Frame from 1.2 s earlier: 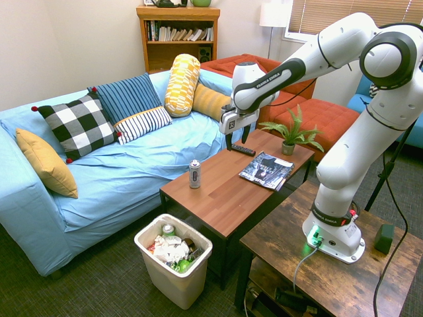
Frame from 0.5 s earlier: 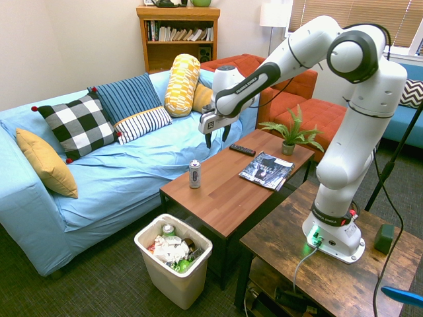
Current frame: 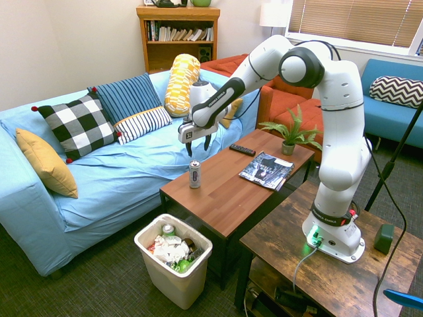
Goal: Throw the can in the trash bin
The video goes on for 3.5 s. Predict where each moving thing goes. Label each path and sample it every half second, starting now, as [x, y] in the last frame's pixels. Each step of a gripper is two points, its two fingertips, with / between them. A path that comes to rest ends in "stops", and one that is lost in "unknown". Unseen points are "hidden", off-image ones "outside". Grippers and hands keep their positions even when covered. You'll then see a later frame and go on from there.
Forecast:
silver drink can: [195, 174] [195, 174] [194, 174] [189, 175] [183, 175] [178, 178] [177, 192] [175, 206]
robot gripper: [190, 157]/[206, 150] [189, 165]/[203, 159] [186, 173]/[201, 167] [182, 174]/[195, 167] [177, 174]/[189, 168] [173, 177]/[183, 171] [171, 192]/[180, 185] [169, 208]/[178, 199]

